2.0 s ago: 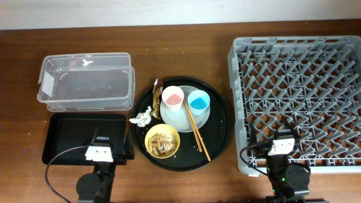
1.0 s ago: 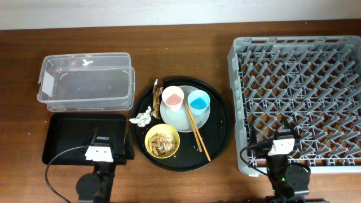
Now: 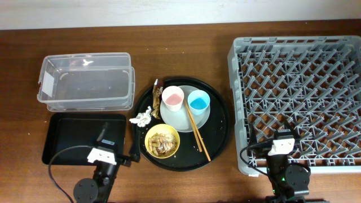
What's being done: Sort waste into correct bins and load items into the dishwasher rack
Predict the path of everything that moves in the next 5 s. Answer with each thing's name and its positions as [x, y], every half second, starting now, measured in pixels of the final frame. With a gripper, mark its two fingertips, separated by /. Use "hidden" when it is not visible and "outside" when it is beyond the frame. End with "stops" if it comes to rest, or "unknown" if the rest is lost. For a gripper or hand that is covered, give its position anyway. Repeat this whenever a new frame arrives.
robot's left gripper: [108, 122]/[138, 131] [102, 120]/[135, 132] [119, 106]/[146, 112] [133, 113]/[143, 114] [159, 124]/[168, 124] [174, 133]/[182, 133] [177, 134]/[183, 135] [176, 137]/[182, 137] [179, 140]/[182, 141] [178, 141]/[181, 142] [179, 142]/[179, 142]

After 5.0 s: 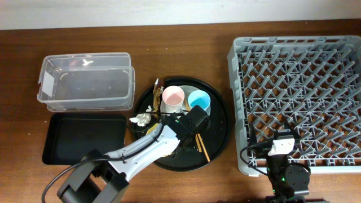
yellow bowl: [161, 140] [162, 135] [126, 121] [96, 126] [88, 130] [86, 131] [86, 130] [86, 130] [85, 128] [81, 123] [82, 122]
food scraps: hidden hidden hidden [96, 129] [87, 133] [81, 136] [81, 138] [81, 139] [81, 144] stops
robot's left gripper: [179, 142]/[179, 142] [180, 138]/[180, 138] [145, 118]/[145, 118] [111, 116]/[111, 116] [103, 119]/[103, 119] [83, 125]/[83, 125] [83, 128]/[83, 128] [90, 131]/[90, 131] [83, 125]/[83, 125] [80, 121]/[80, 121] [78, 119]/[78, 119]

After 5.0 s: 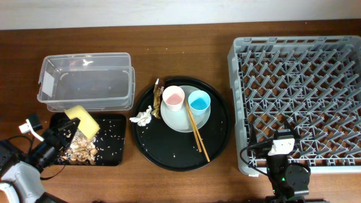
yellow bowl: [82, 122] [81, 119] [80, 118] [109, 118] [134, 126] [156, 140] [166, 146] stops
robot's left gripper: [78, 119]/[78, 119] [77, 117]/[77, 117] [75, 116]/[75, 116] [102, 112]/[102, 112] [161, 132]/[161, 132] [180, 150]/[180, 150] [173, 145]/[188, 148] [144, 117]/[157, 117] [139, 114]/[153, 114] [143, 116]/[148, 116] [143, 98]/[143, 98]

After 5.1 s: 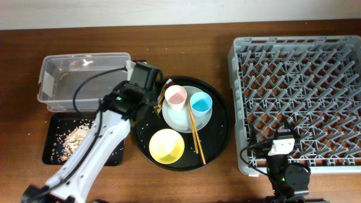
crumpled white napkin: hidden hidden [104, 92] hidden [92, 96] [92, 96] [92, 96] hidden hidden hidden hidden
brown and gold wrapper: [162, 98] [162, 98] [162, 98] [162, 98] [162, 98] [161, 97] [161, 96] [136, 85] [109, 72] [104, 75] [110, 82]
robot's left gripper: [140, 90]/[142, 89] [94, 75]/[97, 74] [89, 78]/[106, 69] [102, 92]/[118, 85] [146, 108]/[154, 108] [152, 107]/[160, 107] [156, 110]/[157, 110] [146, 95]/[146, 95] [98, 88]/[98, 88] [96, 88]/[107, 83] [104, 83]/[118, 77]

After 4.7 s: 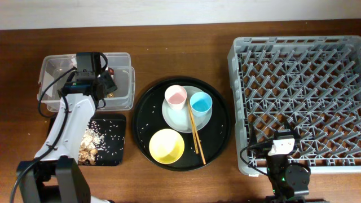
pink cup: [175, 98] [175, 98] [175, 98] [175, 98] [175, 98] [176, 99] [180, 98] [183, 96] [192, 100] [204, 110] [204, 110]
robot's left gripper: [94, 88]/[109, 81] [116, 98]/[131, 91] [145, 111]/[161, 108] [156, 94]/[168, 92] [164, 96]/[170, 95] [167, 99]/[168, 99] [163, 98]/[163, 98] [163, 86]/[163, 86] [182, 93]/[182, 93] [198, 105]/[198, 105] [202, 106]/[202, 106]
robot's right gripper: [253, 124]/[283, 121] [253, 124]/[283, 121] [253, 124]/[283, 121] [247, 125]/[277, 120] [258, 138]/[292, 128] [255, 141]/[288, 131] [253, 142]/[285, 129] [220, 140]/[230, 113] [217, 128]/[216, 108] [217, 129]/[216, 108] [212, 129]/[210, 108]

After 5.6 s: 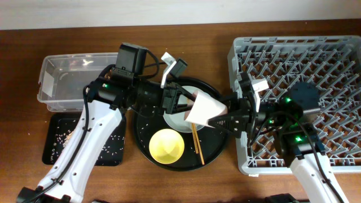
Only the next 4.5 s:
pink cup: [205, 109] [204, 104] [239, 70] [253, 43] [277, 58] [258, 70] [254, 76] [252, 80] stops
robot's left gripper: [201, 103]/[201, 105] [174, 84]/[178, 86] [161, 85]/[165, 86] [155, 86]/[160, 86] [153, 88]/[160, 89] [151, 96]/[158, 96] [149, 96]/[157, 96] [149, 96]/[157, 97] [176, 87]/[188, 88] [187, 96]/[199, 97]
robot's right gripper: [209, 121]/[208, 108] [208, 115]/[207, 103] [241, 76]/[247, 71] [254, 49]/[261, 50] [273, 65]/[287, 67] [254, 76]/[268, 77] [248, 81]/[269, 82] [244, 81]/[267, 82] [241, 80]/[265, 81] [241, 80]/[265, 81]

